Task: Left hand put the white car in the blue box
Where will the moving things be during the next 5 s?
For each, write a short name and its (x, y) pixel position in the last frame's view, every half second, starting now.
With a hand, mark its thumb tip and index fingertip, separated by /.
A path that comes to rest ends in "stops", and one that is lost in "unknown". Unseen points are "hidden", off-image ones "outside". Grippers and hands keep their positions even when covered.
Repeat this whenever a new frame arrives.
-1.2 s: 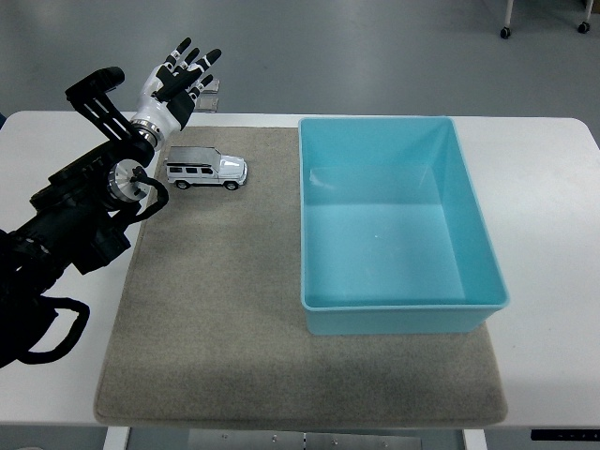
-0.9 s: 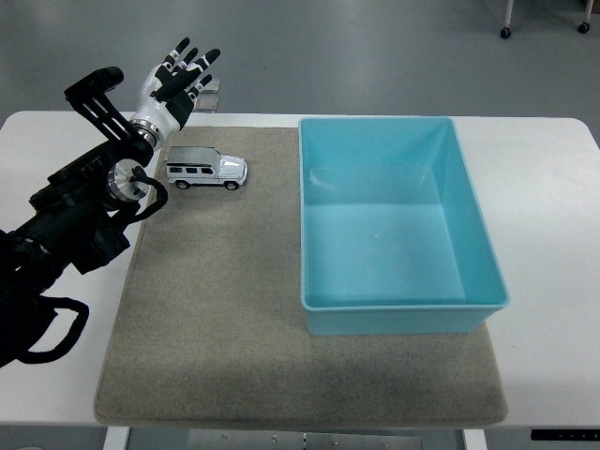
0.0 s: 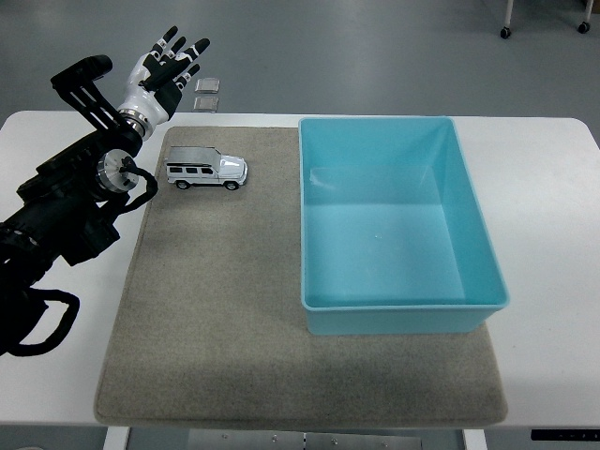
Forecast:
white toy car: (206, 168) (206, 168) (206, 168) (206, 168) (206, 168) (206, 168) (206, 168) (206, 168) (204, 167) (212, 142) (233, 105)
black and white robot hand: (207, 41)/(175, 28) (215, 27)/(181, 1) (241, 67)/(221, 15) (238, 119)/(242, 52) (213, 160)/(242, 98) (204, 178)/(239, 122) (200, 184)/(234, 132) (198, 185)/(228, 146) (201, 177)/(221, 153) (209, 152)/(229, 127) (229, 115)/(249, 86)

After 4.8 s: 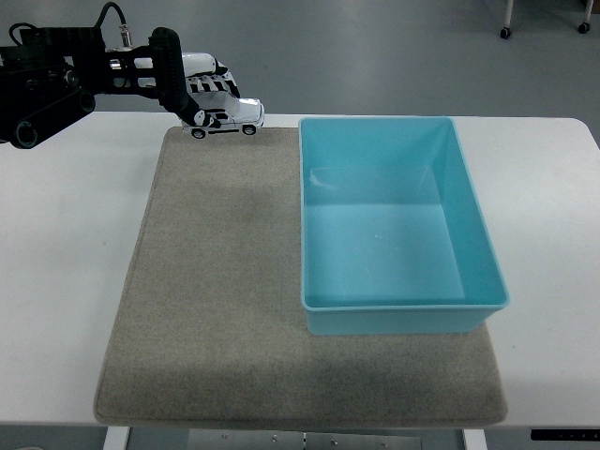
white toy car: (223, 115) (249, 90) (305, 112) (350, 149) (353, 180) (350, 203) (350, 210) stops
black and white robot hand: (219, 125)/(239, 98) (245, 100)/(266, 70) (297, 123)/(324, 93) (341, 160)/(371, 132) (343, 190)/(374, 166) (342, 209)/(383, 167) (339, 187)/(386, 132) (306, 119)/(342, 50) (266, 61)/(265, 0) (245, 28)/(222, 0) (247, 29)/(210, 1)

